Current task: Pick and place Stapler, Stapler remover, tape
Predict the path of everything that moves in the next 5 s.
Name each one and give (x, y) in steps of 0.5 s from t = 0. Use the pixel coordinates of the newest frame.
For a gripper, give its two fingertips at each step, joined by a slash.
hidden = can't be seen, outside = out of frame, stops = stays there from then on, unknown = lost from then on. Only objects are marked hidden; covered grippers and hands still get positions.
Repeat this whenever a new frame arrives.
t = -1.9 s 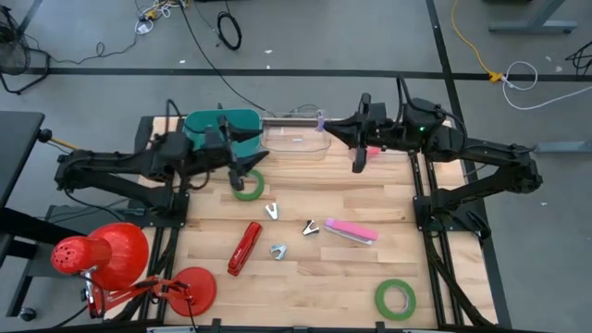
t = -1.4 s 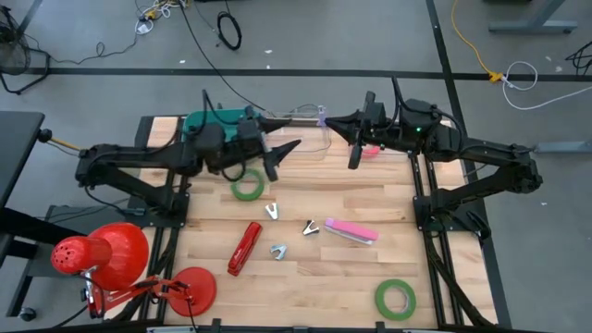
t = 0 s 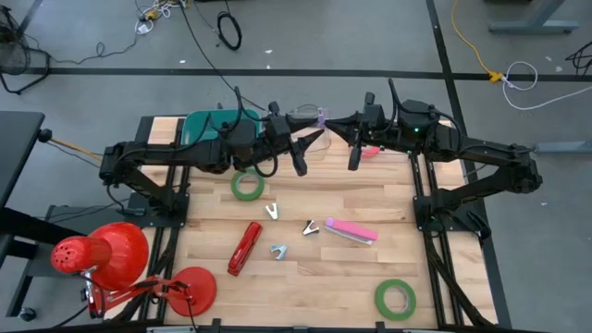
translucent purple staple remover: (322, 118) (322, 118) (323, 118) (323, 121) (316, 119) (299, 121) (283, 117) (272, 120) (259, 126) (242, 131) (229, 131)
robot's left gripper: (318, 120)/(323, 130) (320, 123)/(321, 126) (320, 124)/(320, 124) (320, 124)/(320, 125) (313, 126)/(313, 126) (295, 127)/(295, 127) (280, 122)/(280, 122) (271, 128)/(271, 128) (258, 133)/(258, 133) (241, 136)/(241, 136) (228, 135)/(228, 135)
robot's right gripper: (325, 124)/(325, 124) (325, 124)/(325, 124) (325, 124)/(325, 124) (324, 126)/(326, 120) (331, 127)/(335, 115) (350, 133)/(352, 124) (355, 135)/(355, 132) (355, 141)/(355, 141) stops

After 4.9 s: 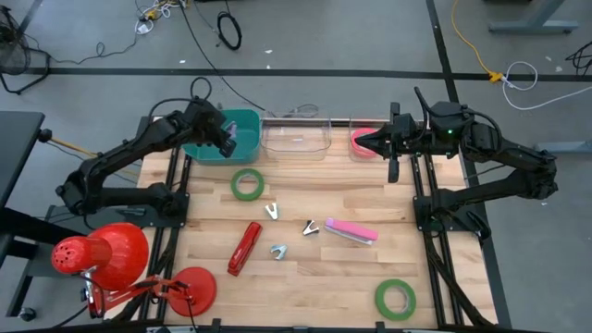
translucent purple staple remover: (230, 130) (222, 134) (219, 139) (218, 142) hidden hidden hidden hidden hidden hidden hidden
robot's left gripper: (230, 135)/(230, 135) (223, 141)/(223, 141) (217, 147)/(218, 147) (218, 147)/(218, 147) (219, 140)/(219, 140) (219, 142)/(220, 143) (216, 141)/(221, 144) (222, 136)/(229, 141) (236, 141)/(241, 148) (251, 169)/(252, 179) (247, 182)/(247, 193)

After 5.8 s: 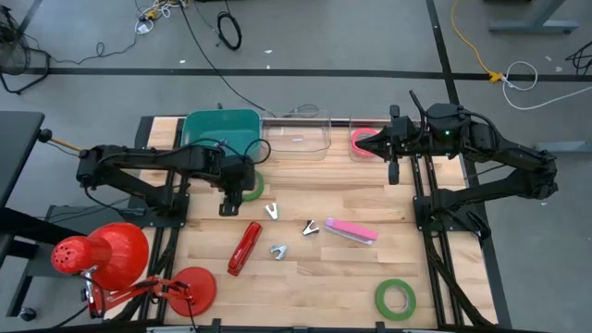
green tape roll: (247, 184) (247, 184) (247, 184) (247, 184) (247, 184) (247, 184) (247, 184) (247, 184) (248, 183) (251, 180) (262, 174)
robot's left gripper: (246, 186)/(244, 202) (248, 190)/(246, 205) (254, 185)/(254, 199) (246, 183)/(247, 197) (247, 187)/(247, 201) (245, 188)/(245, 202) (247, 191)/(243, 205) (246, 193)/(242, 203) (245, 196)/(243, 201) (247, 193)/(245, 198) (257, 190)/(256, 195)

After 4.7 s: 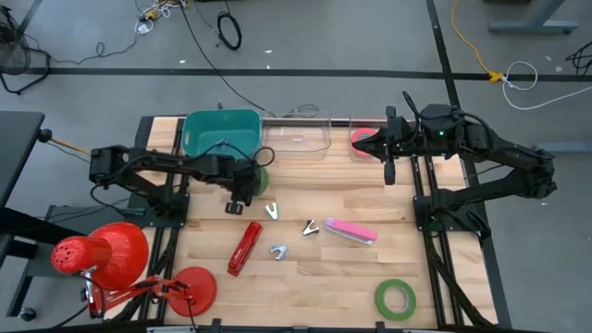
green tape roll: (253, 179) (268, 171) (284, 162) (300, 154) (306, 142) (313, 131) (316, 127) (316, 127) (315, 129) (316, 133) (317, 134)
robot's left gripper: (251, 190)/(249, 195) (261, 192)/(259, 197) (286, 181)/(284, 187) (299, 167)/(298, 174) (312, 152)/(311, 159) (312, 142)/(311, 150) (311, 142)/(310, 150) (311, 143)/(310, 151) (311, 144)/(309, 152) (309, 150)/(307, 159) (309, 151)/(307, 159)
robot's right gripper: (353, 146)/(353, 146) (353, 146)/(353, 146) (352, 144)/(352, 144) (352, 144)/(352, 144) (351, 140)/(351, 140) (352, 129)/(353, 126) (350, 134)/(354, 116) (336, 132)/(342, 109) (321, 130)/(327, 107) (316, 126)/(321, 104) (316, 124)/(321, 104)

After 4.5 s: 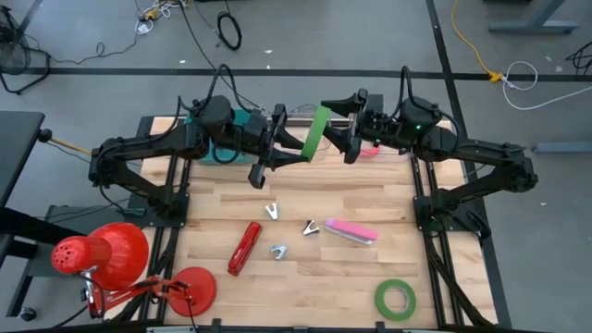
green tape roll: (316, 133) (317, 134) (317, 133) (317, 133) (317, 132) (317, 132) (318, 133) (319, 132) (324, 120) (340, 109) (362, 101)
robot's left gripper: (309, 150)/(307, 159) (309, 151)/(307, 159) (309, 150)/(307, 159) (310, 149)/(307, 158) (311, 145)/(308, 156) (312, 132)/(309, 155) (312, 137)/(308, 161) (298, 130)/(295, 154) (298, 128)/(296, 152) (298, 128)/(296, 152) (297, 123)/(297, 147)
robot's right gripper: (316, 126)/(321, 104) (316, 124)/(321, 104) (317, 121)/(320, 108) (318, 118)/(320, 111) (318, 118)/(319, 113) (318, 119)/(319, 113) (318, 119)/(319, 113) (322, 118)/(323, 112) (326, 111)/(329, 106) (351, 89)/(355, 85) (370, 92)/(374, 89)

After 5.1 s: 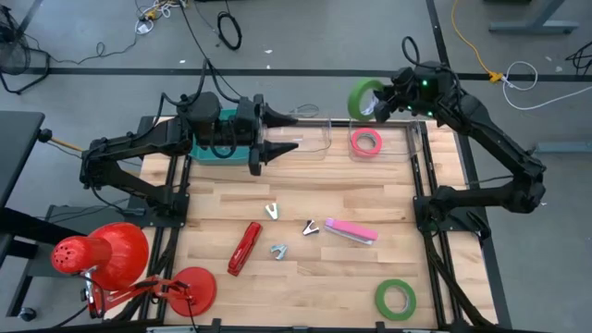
green tape roll: (366, 100) (374, 105) (381, 109) (386, 114) (390, 120) (393, 130) (394, 138) stops
robot's right gripper: (374, 93)/(378, 90) (391, 97)/(396, 94) (393, 106)/(398, 104) (400, 114)/(405, 113) (400, 117)/(405, 116) (394, 120)/(405, 117) (389, 121)/(401, 118) (378, 116)/(389, 112) (377, 120)/(386, 114) (365, 139)/(369, 129) (365, 148)/(365, 137)

